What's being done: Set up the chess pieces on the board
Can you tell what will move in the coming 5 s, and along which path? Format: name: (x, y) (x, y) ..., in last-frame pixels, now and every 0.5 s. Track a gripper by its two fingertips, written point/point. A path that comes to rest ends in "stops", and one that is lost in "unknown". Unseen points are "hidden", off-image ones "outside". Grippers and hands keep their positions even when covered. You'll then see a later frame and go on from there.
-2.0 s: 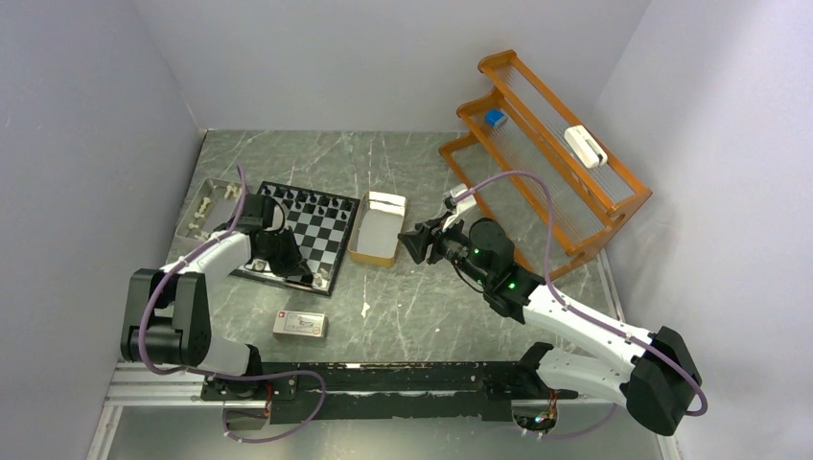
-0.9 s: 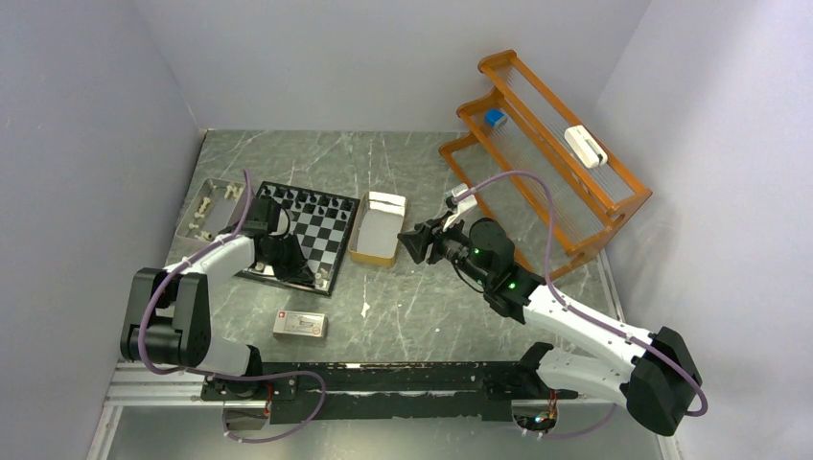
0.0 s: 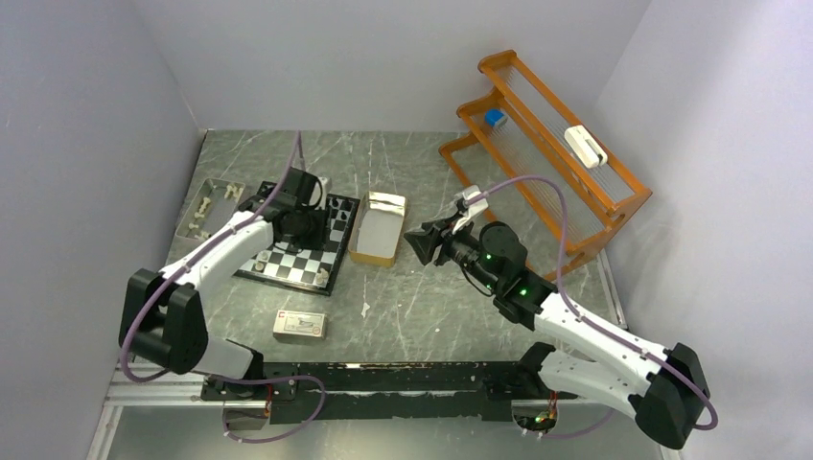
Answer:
robot's left gripper: (317, 247)/(329, 248) (322, 264)/(332, 266) (322, 268)/(328, 269) (321, 267)/(326, 268) (319, 267)/(322, 268) (313, 267)/(316, 267) (312, 269)/(314, 269) stops

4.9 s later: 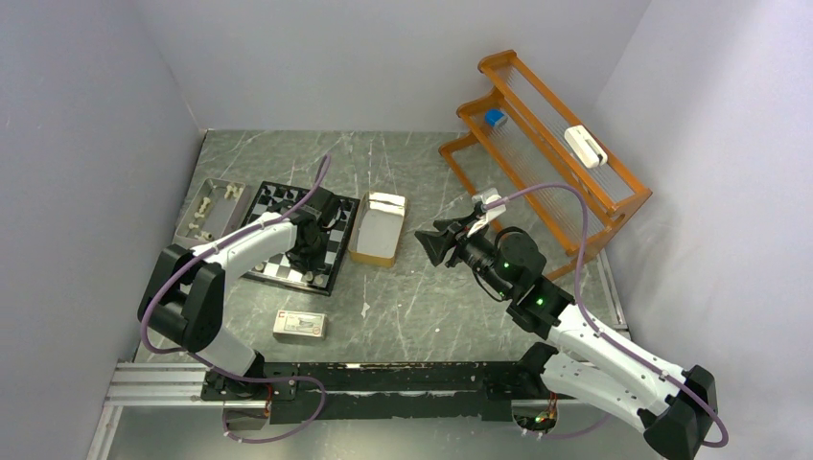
robot's left gripper: (308, 272)/(315, 273) (308, 272)/(316, 274) (305, 256)/(316, 257) (263, 199)/(289, 197) (204, 201)/(215, 196) (216, 192)/(222, 190) (221, 198)/(228, 196) (224, 200)/(230, 198) (223, 200)/(229, 198) (227, 197)/(228, 197) (222, 192)/(222, 192)
robot's right gripper: (416, 231)/(433, 221) (416, 231)/(433, 221) (416, 231)/(433, 221) (416, 237)/(440, 224) (421, 241)/(451, 223) (416, 241)/(446, 222) (409, 234)/(440, 215) (406, 233)/(437, 212) (405, 232)/(435, 212) (407, 232)/(437, 211) (411, 230)/(441, 208)

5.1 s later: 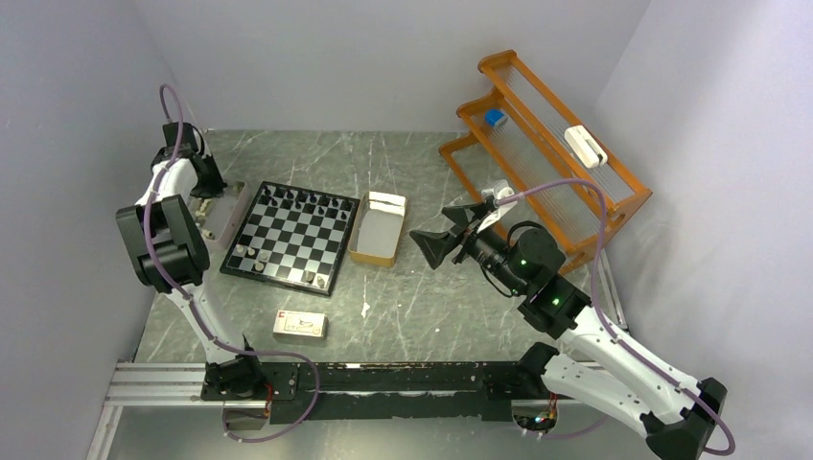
robot's left gripper: (222, 195)/(222, 195) (228, 194)/(228, 194) (274, 228)/(274, 228) (292, 260)/(292, 260) (294, 271)/(294, 271) stops
robot's right gripper: (411, 230)/(442, 208) (416, 233)/(446, 210) (422, 237)/(452, 214) (423, 239)/(454, 217) (426, 238)/(456, 215) stops

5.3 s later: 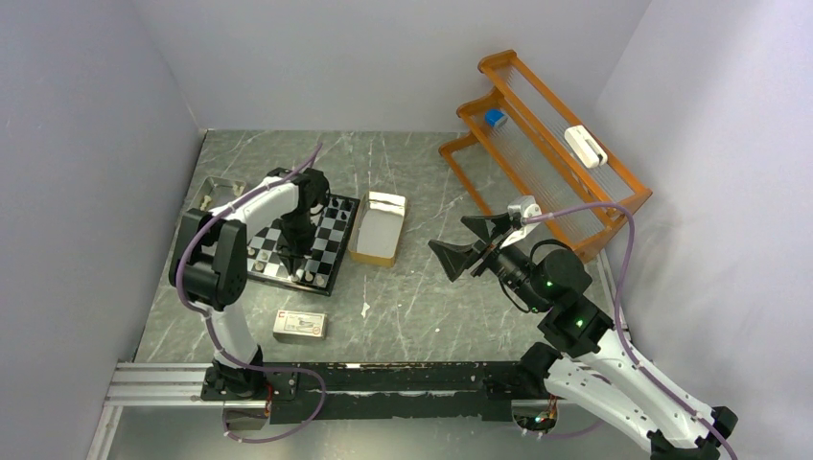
robot's left gripper: (294, 274)/(295, 274) (294, 273)/(294, 273) (294, 272)/(294, 272) (295, 272)/(295, 272) (295, 272)/(295, 272) (295, 270)/(298, 270) (296, 269)/(298, 270) (296, 270)/(297, 271) (295, 271)/(296, 272) (292, 263)/(302, 265) (268, 198)/(305, 197)

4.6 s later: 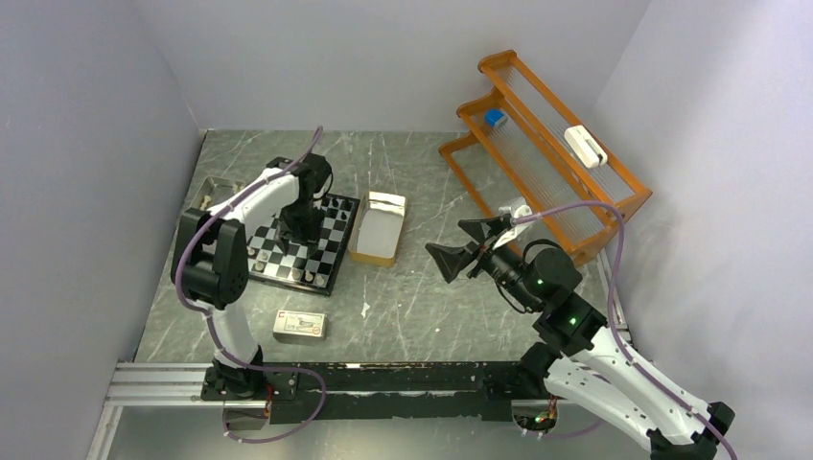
robot's left gripper: (289, 254)/(308, 257) (244, 189)/(279, 183) (203, 188)/(214, 182) (222, 188)/(232, 185) (226, 192)/(237, 189) (228, 187)/(238, 185) (231, 187)/(240, 186) (233, 186)/(239, 185) (236, 187)/(239, 187) (233, 183)/(235, 183) (226, 195)/(228, 194)
robot's right gripper: (427, 243)/(458, 221) (428, 239)/(460, 221) (432, 233)/(466, 217) (425, 229)/(460, 212) (423, 227)/(457, 210) (422, 225)/(456, 208) (421, 224)/(456, 207) (420, 223)/(454, 206) (420, 223)/(455, 205) (426, 224)/(460, 206) (429, 229)/(462, 209)

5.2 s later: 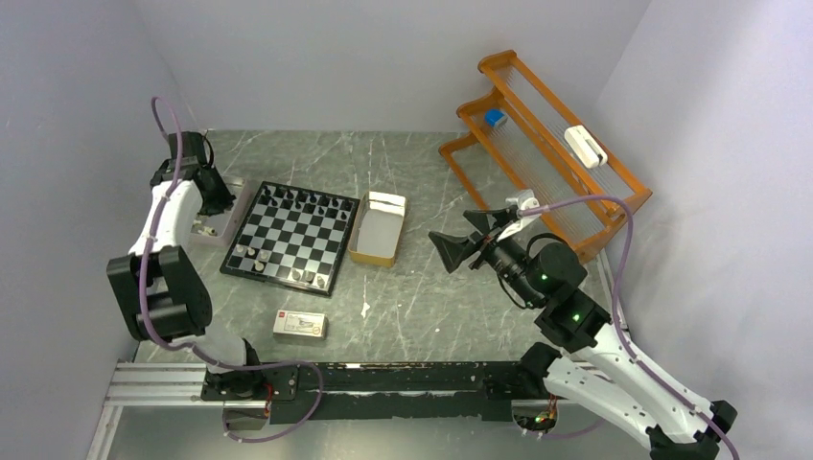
robot's left gripper: (226, 209)/(228, 208) (228, 236)/(229, 235) (227, 260)/(228, 258) (229, 257)/(230, 256) (229, 260)/(232, 257) (230, 260)/(233, 257) (230, 260)/(233, 258) (228, 266)/(235, 259) (207, 252)/(235, 229) (201, 220)/(235, 201) (201, 191)/(215, 184)

